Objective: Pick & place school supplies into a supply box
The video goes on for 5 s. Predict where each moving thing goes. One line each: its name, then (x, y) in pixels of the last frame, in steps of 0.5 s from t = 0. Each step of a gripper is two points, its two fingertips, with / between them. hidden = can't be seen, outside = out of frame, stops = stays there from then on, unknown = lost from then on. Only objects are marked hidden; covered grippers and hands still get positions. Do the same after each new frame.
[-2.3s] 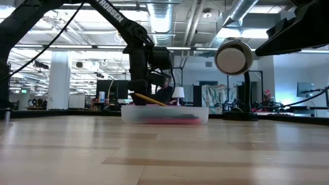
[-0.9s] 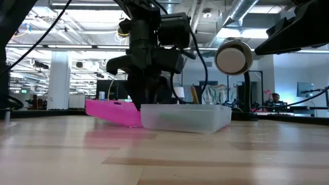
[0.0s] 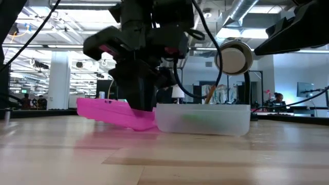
robot's left gripper: (146, 118)/(139, 117) (148, 80)/(144, 80) (115, 56)/(113, 56) (101, 72)/(99, 72) (95, 78)/(93, 79) (86, 101)/(83, 102) (99, 100)/(96, 100) (90, 123)/(86, 123) (102, 121)/(98, 122) (109, 119)/(103, 120) (107, 120)/(101, 120)
robot's right gripper: (261, 50)/(256, 52) (239, 50)/(236, 51) (210, 75)/(209, 76) (192, 99)/(191, 100) (201, 98)/(200, 98) (255, 91)/(251, 91) (279, 127)/(275, 125) (263, 133)/(259, 130) (249, 129)/(246, 126) (237, 124)/(235, 122) (232, 132)/(230, 129)

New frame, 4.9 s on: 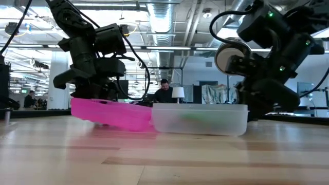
clear supply box with pink lid: (162, 117) (163, 115) (164, 110) (168, 102) (174, 99) (181, 104) (189, 110) (189, 110) (189, 110) (189, 110) (186, 110)
robot's left gripper: (108, 120)/(101, 120) (110, 114)/(104, 113) (112, 107)/(106, 105) (116, 97)/(110, 95) (132, 77)/(126, 75) (154, 59)/(148, 57) (162, 66)/(156, 64) (132, 83)/(127, 82) (131, 61)/(129, 60) (127, 55)/(126, 55) (127, 55)/(126, 55)
robot's right gripper: (233, 131)/(231, 128) (231, 131)/(229, 129) (231, 132)/(229, 129) (231, 132)/(229, 129) (230, 132)/(228, 129) (222, 126)/(220, 124) (214, 120)/(212, 118) (228, 113)/(227, 110) (202, 68)/(201, 68) (194, 78)/(192, 78) (196, 90)/(194, 90)

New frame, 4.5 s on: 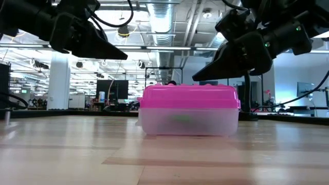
clear supply box with pink lid: (189, 110) (186, 110) (179, 110) (183, 110) (185, 110) (185, 110) (185, 110) (182, 110) stops
robot's left gripper: (127, 55)/(126, 55) (127, 55)/(126, 55) (128, 55)/(126, 55) (127, 57)/(125, 57) (125, 61)/(123, 62) (124, 63)/(122, 63) (124, 64)/(121, 65) stops
robot's right gripper: (194, 78)/(192, 78) (196, 90)/(194, 90) (189, 94)/(188, 93) (198, 85)/(196, 85) (205, 92)/(203, 91) (223, 77)/(218, 78) (230, 102)/(224, 102) (227, 94)/(221, 95) (226, 94)/(220, 95) (223, 91)/(218, 93) (222, 87)/(217, 88)

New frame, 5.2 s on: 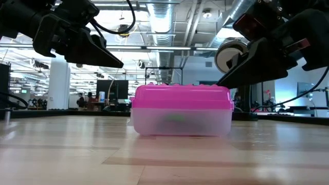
robot's left gripper: (123, 64)/(119, 64) (123, 64)/(119, 64) (122, 66)/(118, 66) (133, 34)/(130, 32) (151, 19)/(148, 16) (118, 16)/(114, 13) (97, 27)/(93, 24) (94, 30)/(90, 27) (95, 34)/(92, 32) (96, 36)/(92, 34) (94, 33)/(89, 30)
robot's right gripper: (221, 86)/(215, 88) (218, 87)/(213, 88) (218, 87)/(213, 88) (207, 51)/(203, 53) (209, 8)/(207, 10) (216, 12)/(215, 13) (214, 11)/(212, 12) (218, 7)/(216, 9) (243, 21)/(240, 23) (252, 27)/(249, 29) (257, 35)/(254, 37)

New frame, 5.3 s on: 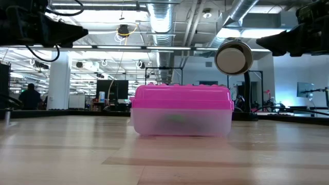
robot's left gripper: (87, 31)/(83, 29) (82, 32)/(77, 31) (79, 25)/(71, 23) (80, 37)/(73, 35) (83, 39)/(78, 38) (85, 42)/(80, 41) stops

